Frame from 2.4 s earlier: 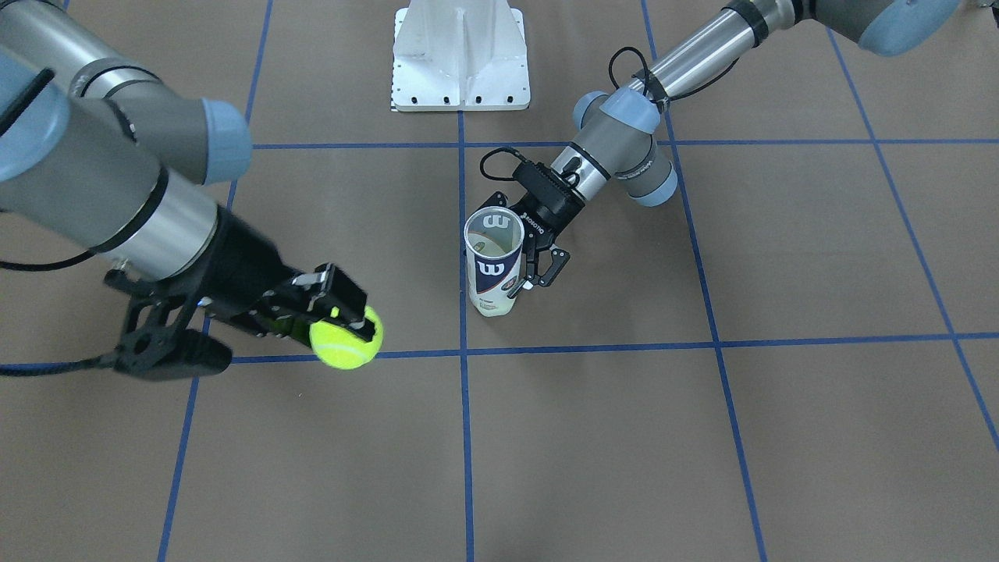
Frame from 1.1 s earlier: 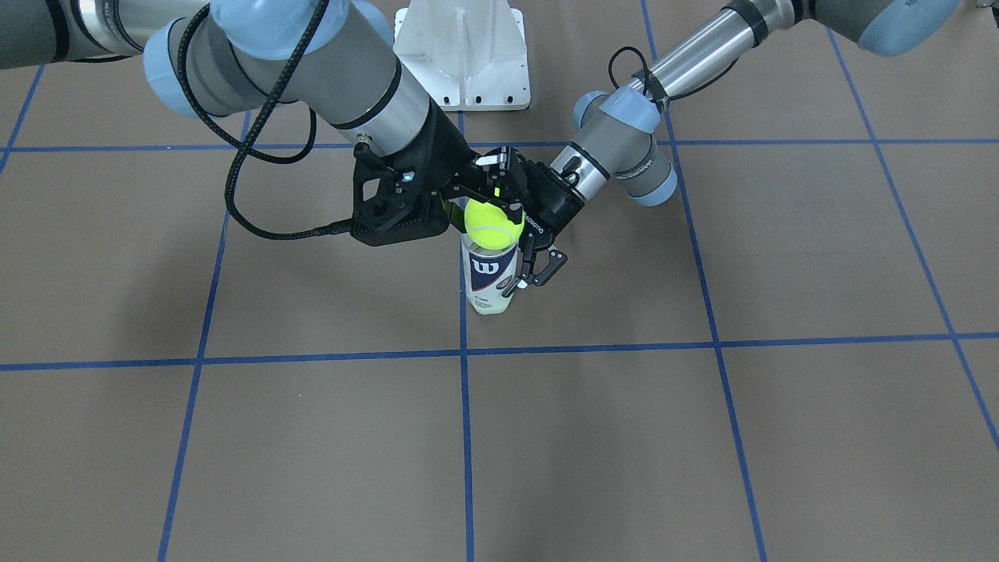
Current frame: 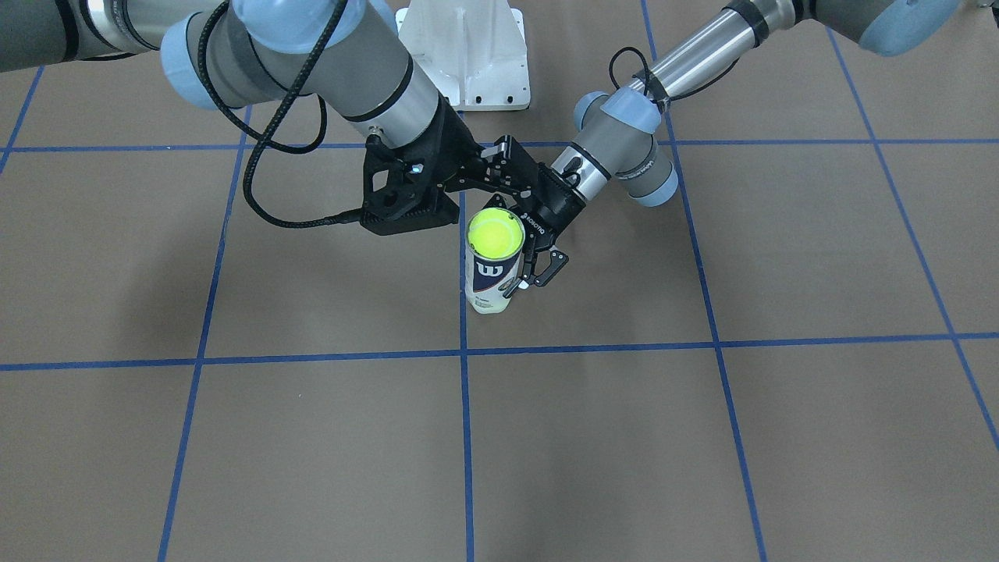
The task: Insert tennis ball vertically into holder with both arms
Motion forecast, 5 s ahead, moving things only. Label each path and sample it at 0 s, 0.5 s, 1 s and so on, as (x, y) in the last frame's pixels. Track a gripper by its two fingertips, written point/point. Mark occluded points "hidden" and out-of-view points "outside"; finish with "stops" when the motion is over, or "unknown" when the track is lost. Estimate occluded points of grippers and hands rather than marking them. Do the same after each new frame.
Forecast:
yellow tennis ball: (496, 234) (496, 234) (496, 235) (494, 247) (492, 264) stops
robot's left gripper: (503, 295)/(469, 262) (503, 295)/(469, 261) (503, 295)/(469, 261) (503, 295)/(469, 261) (507, 296)/(469, 258) (511, 296)/(471, 257) (511, 293)/(471, 254) (525, 287)/(486, 248) (537, 266)/(498, 228) (566, 230)/(528, 190) (615, 221)/(573, 180)
robot's right gripper: (530, 208)/(463, 219) (530, 191)/(477, 203) (510, 210)/(510, 210) (511, 224)/(511, 224) (514, 219)/(509, 220) (535, 207)/(472, 219) (527, 213)/(458, 226) (497, 217)/(427, 229) (405, 249)/(337, 259) (262, 309)/(194, 319) (131, 336)/(61, 351)

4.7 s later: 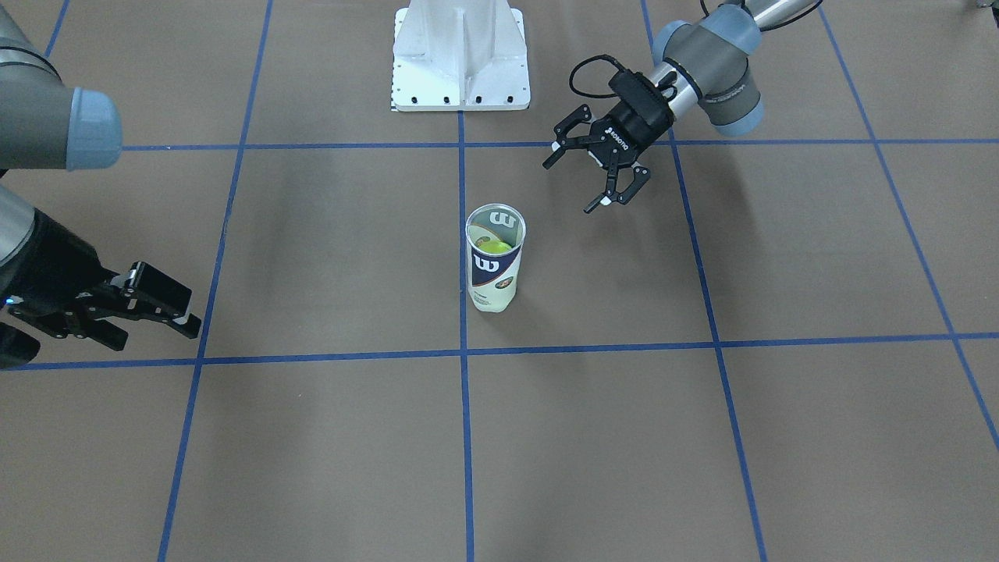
robot's left gripper: (584, 212)/(547, 171) (658, 247)/(610, 208) (761, 276)/(709, 242) (926, 310)/(861, 289) outside/(984, 261) outside outside outside outside stops
robot's right gripper: (201, 329)/(132, 341) (78, 333)/(7, 349) (15, 315)/outside outside outside outside outside outside outside outside outside

